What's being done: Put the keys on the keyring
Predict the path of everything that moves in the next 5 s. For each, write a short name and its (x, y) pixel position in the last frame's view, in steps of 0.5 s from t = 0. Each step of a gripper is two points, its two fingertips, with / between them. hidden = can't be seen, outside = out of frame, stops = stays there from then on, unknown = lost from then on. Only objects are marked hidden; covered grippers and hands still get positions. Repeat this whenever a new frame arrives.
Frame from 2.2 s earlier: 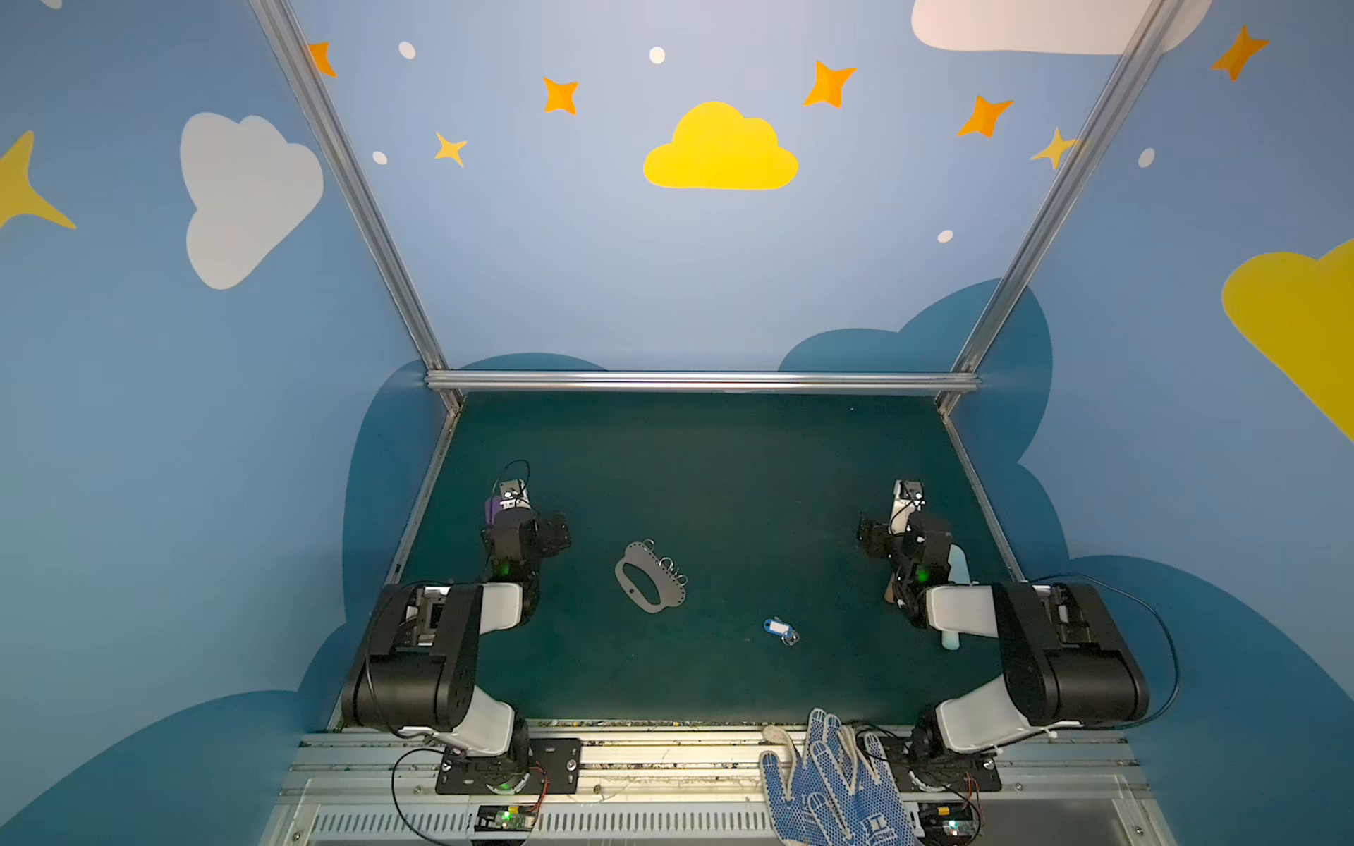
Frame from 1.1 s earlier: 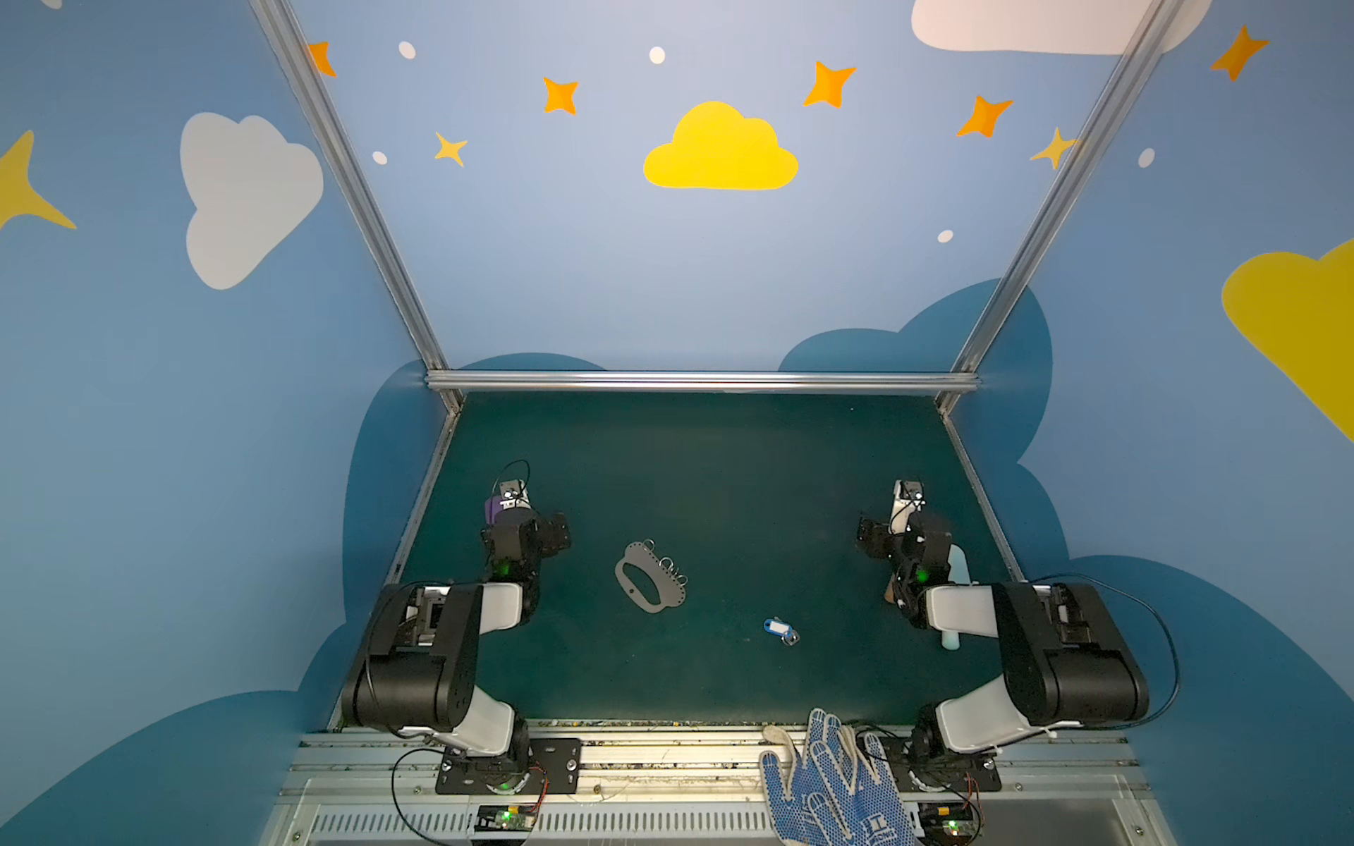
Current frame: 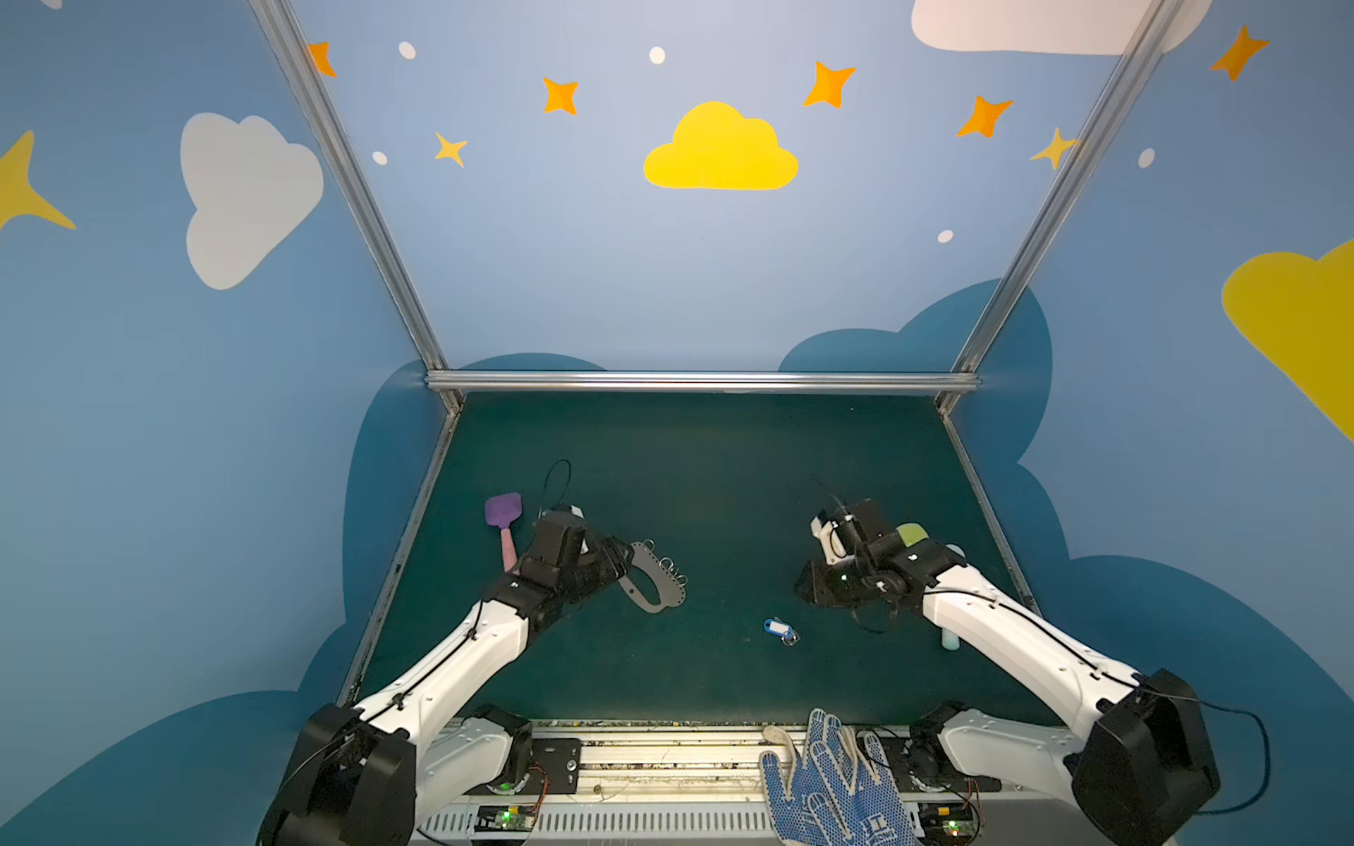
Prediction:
key with blue tag: (781, 630) hidden hidden hidden hidden hidden hidden (763, 565) (754, 563) (749, 562) (745, 556)
left gripper: (628, 569)/(628, 556) (635, 593)/(637, 578) (634, 600)/(637, 583) (635, 600)/(637, 583) (638, 599)/(642, 583) (639, 599)/(643, 584) (639, 599)/(643, 584) (680, 568)/(678, 552) (727, 564)/(722, 550) (749, 568)/(742, 552) (749, 567)/(741, 548)
right gripper: (798, 592)/(802, 580) (785, 634)/(789, 621) (775, 640)/(780, 628) (773, 635)/(779, 627) (773, 629)/(777, 623) (771, 621)/(775, 614) (770, 611)/(774, 605) (768, 567)/(768, 561) (759, 565)/(759, 558) stops

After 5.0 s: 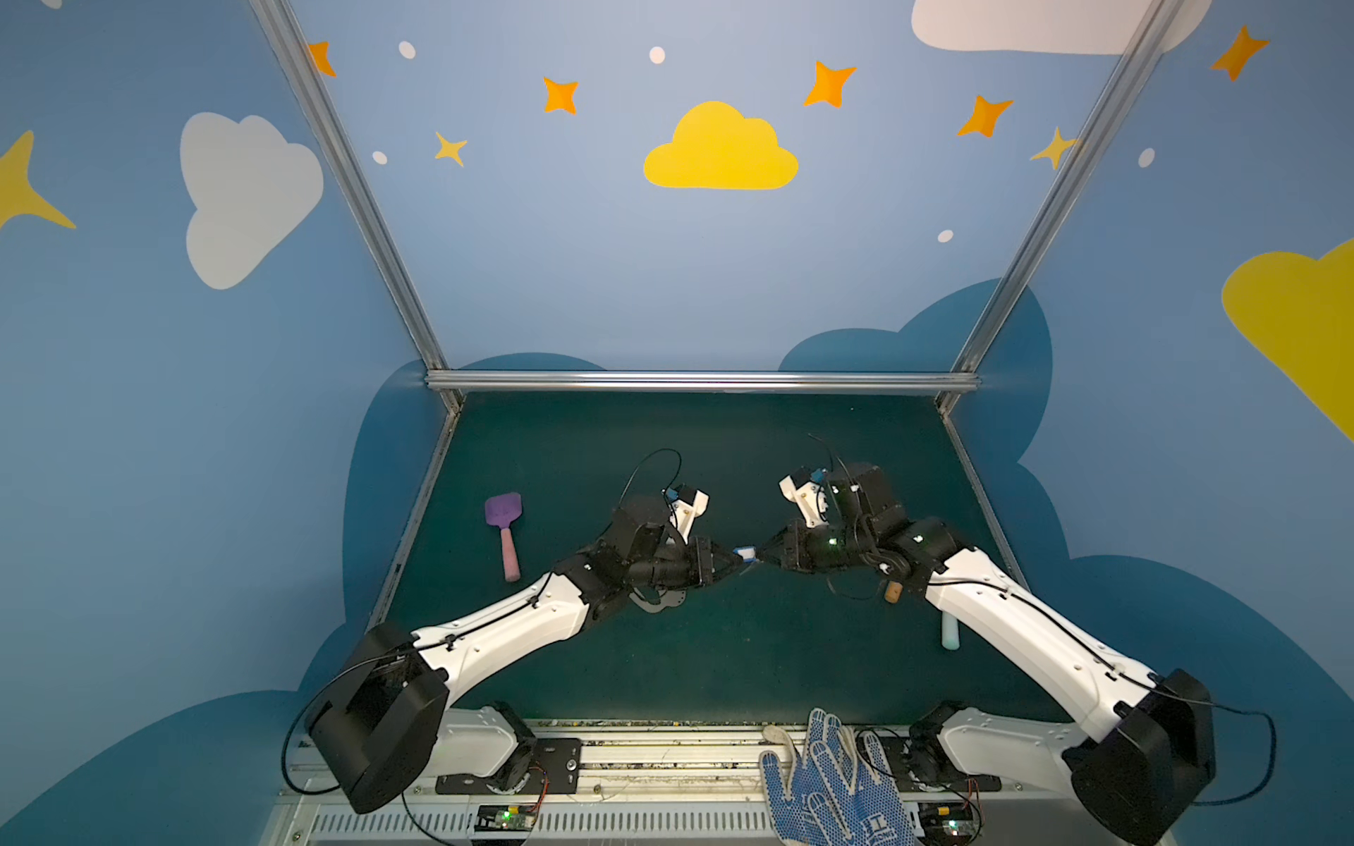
key with blue tag: (745, 556) (734, 557) (735, 548) (736, 541) (733, 538) (732, 537) (730, 535) (728, 531) (721, 515) (726, 519) (730, 525)
left gripper: (749, 567)/(741, 548) (734, 568)/(728, 552) (733, 564)/(726, 549) (733, 559)/(726, 546) (741, 551)/(727, 539) (743, 544)/(730, 534) (737, 537)/(730, 531) (732, 532)/(726, 528) (725, 522)/(721, 517) (730, 527)/(726, 523) (733, 529)/(728, 525)
right gripper: (755, 556)/(755, 550) (747, 555)/(747, 548) (748, 546)/(748, 541) (748, 539)/(748, 535) (745, 538)/(745, 533) (742, 536)/(742, 530) (741, 534)/(742, 528) (748, 537)/(750, 525) (757, 529)/(757, 520) (740, 530)/(737, 518) (737, 528)/(735, 517)

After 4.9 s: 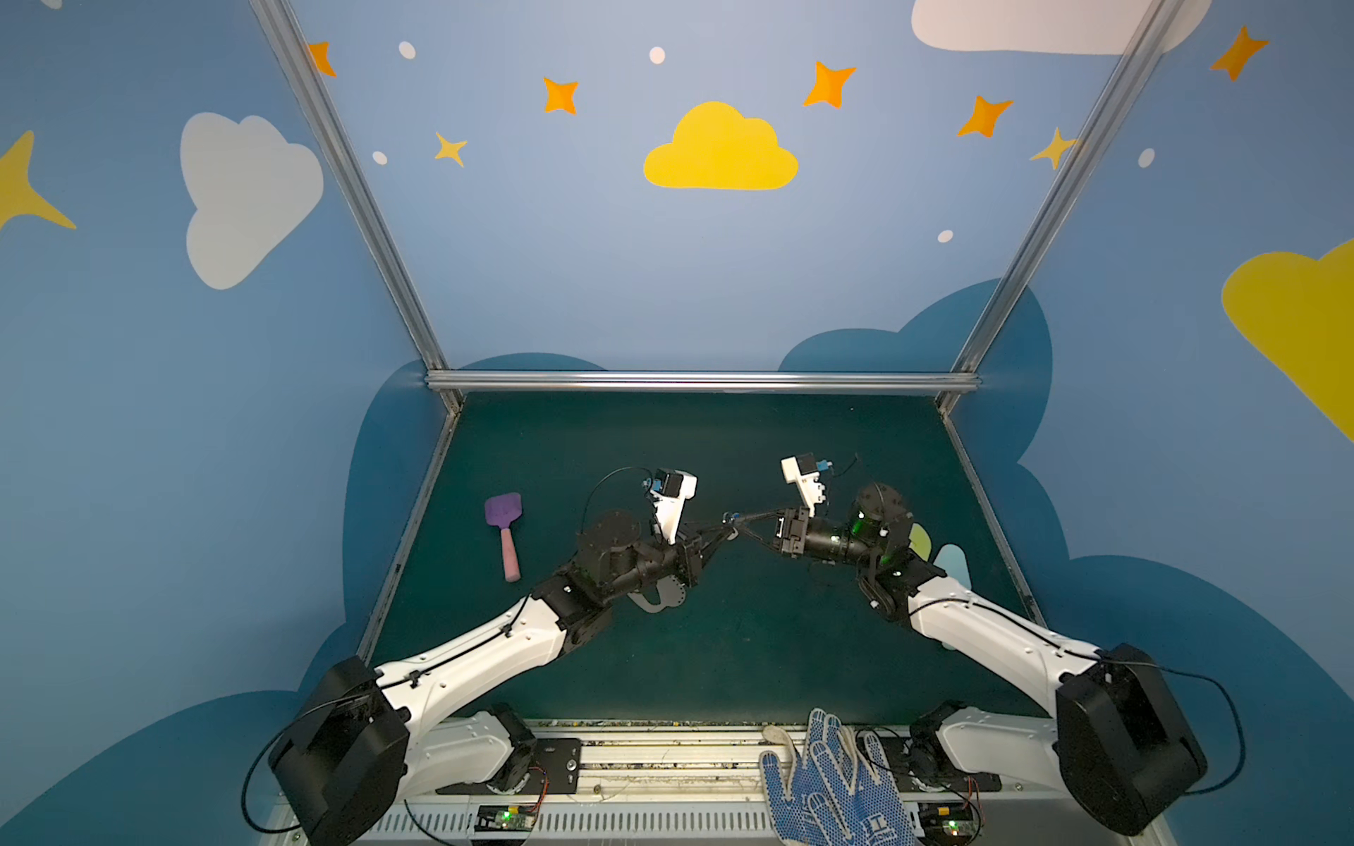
key with blue tag: (730, 522) (727, 558) (709, 664) (709, 664) (709, 664) (716, 662) (732, 625) (744, 567) (747, 559) (737, 552) (730, 548)
left gripper: (732, 529)/(728, 525) (733, 532)/(728, 527) (725, 547)/(719, 537) (713, 600)/(710, 590) (715, 658)/(704, 654) (718, 652)/(712, 649) (730, 614)/(726, 609) (740, 555)/(737, 548) (744, 547)/(742, 541) (739, 543)/(737, 537) (734, 539)/(732, 533)
right gripper: (736, 529)/(734, 516) (740, 524)/(740, 520) (749, 536)/(749, 531) (761, 594)/(761, 587) (770, 611)/(770, 605) (774, 608)/(774, 602) (771, 604)/(771, 598) (766, 566)/(766, 560) (757, 557)/(757, 551) stops

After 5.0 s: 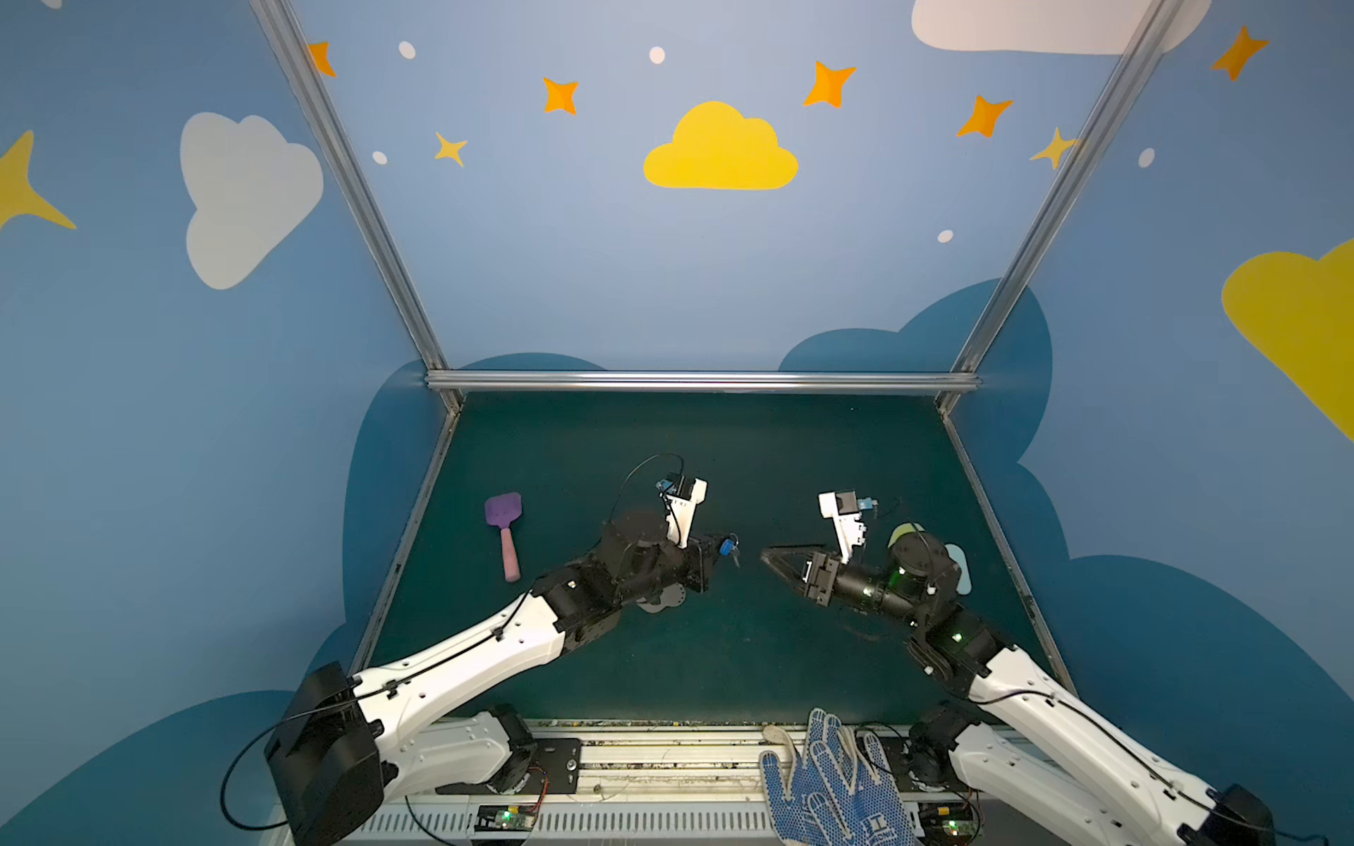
left gripper: (734, 539)/(732, 533) (738, 537)/(736, 533) (737, 538)/(735, 530) (728, 554)/(728, 527) (712, 548)/(716, 525) (732, 548)/(728, 535) (745, 558)/(734, 544) (745, 565)/(726, 546) (734, 544)/(724, 533) (752, 561)/(739, 541) (755, 569)/(743, 544)
right gripper: (762, 556)/(762, 550) (747, 544)/(747, 537) (743, 539)/(743, 533) (745, 535)/(745, 531) (749, 532)/(749, 525) (747, 533)/(747, 527) (745, 535)/(745, 529) (747, 529)/(747, 522) stops

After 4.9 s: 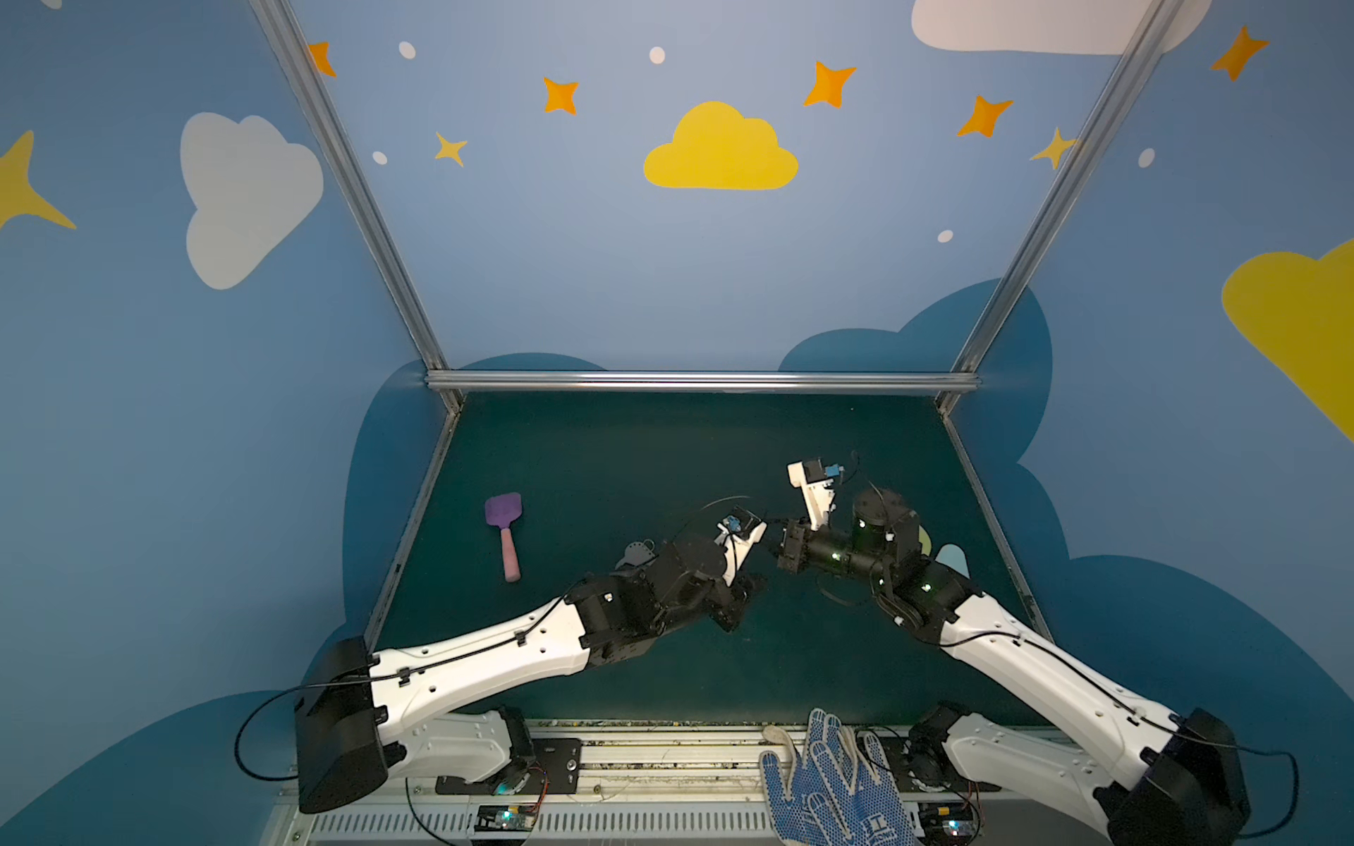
left gripper: (766, 575)/(751, 548) (711, 546)/(709, 529) (738, 527)/(736, 514) (739, 525)/(737, 516) (732, 525)/(730, 518) (727, 524)/(725, 517) (726, 521)/(724, 515) stops

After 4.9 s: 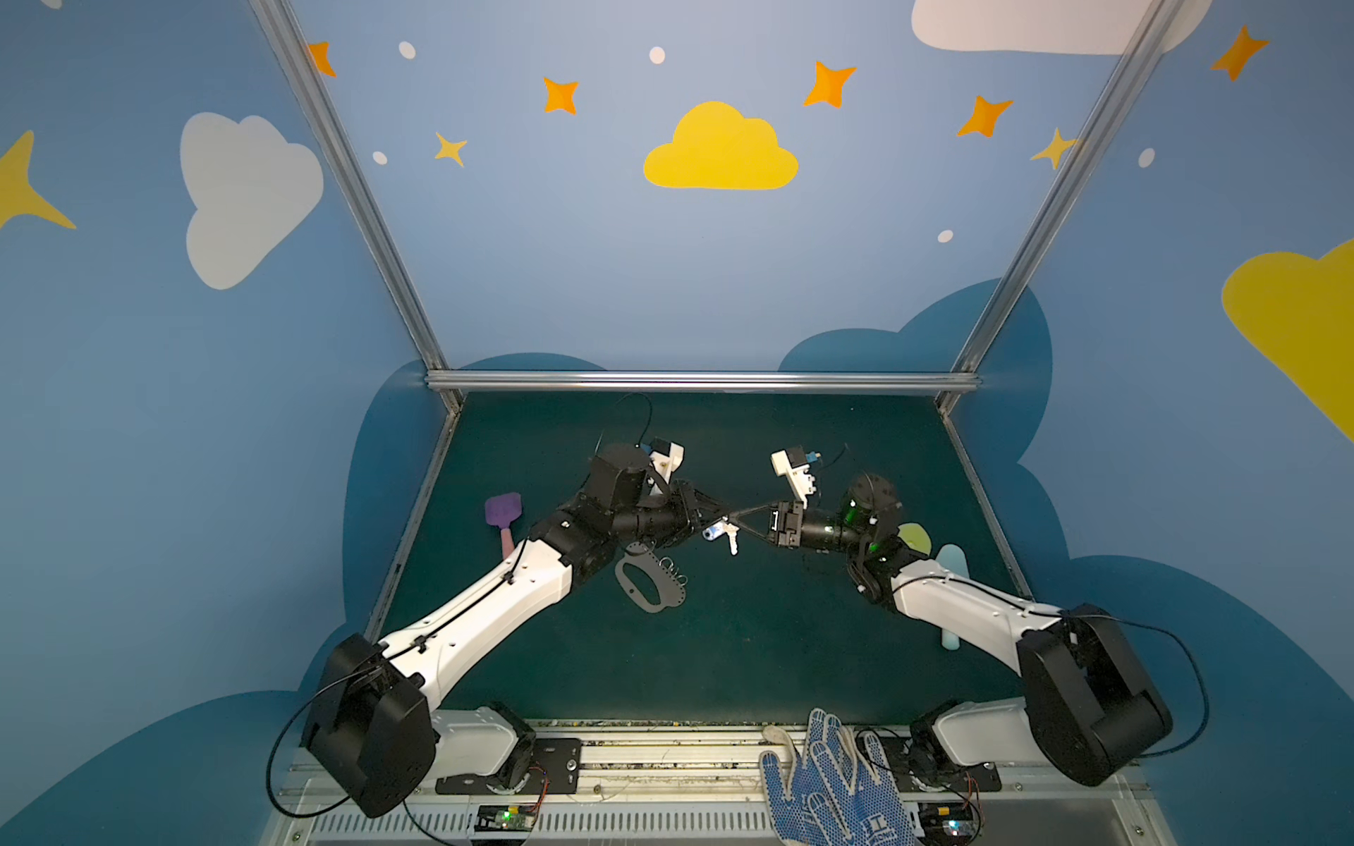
key with blue tag: (721, 531) (731, 535) (739, 537) (743, 537) (744, 539) (756, 551) (762, 558) stops
grey key holder with rings: (652, 575) (652, 575) (652, 575) (652, 575) (652, 575) (652, 575) (652, 575) (656, 581) (658, 582) (658, 549) (639, 577)
left gripper: (730, 514)/(726, 505) (703, 528)/(703, 516) (703, 536)/(701, 523) (733, 539)/(728, 528) (713, 536)/(710, 523) (681, 563)/(684, 548) (683, 578)/(692, 565) (681, 580)/(688, 572) (666, 570)/(673, 566) (654, 536)/(661, 532) (620, 575)/(624, 567)
right gripper: (728, 518)/(728, 512) (738, 523)/(738, 516) (744, 526)/(744, 519) (745, 527)/(745, 521) (748, 528)/(748, 522) (760, 540)/(760, 534) (766, 548)/(766, 541) stops

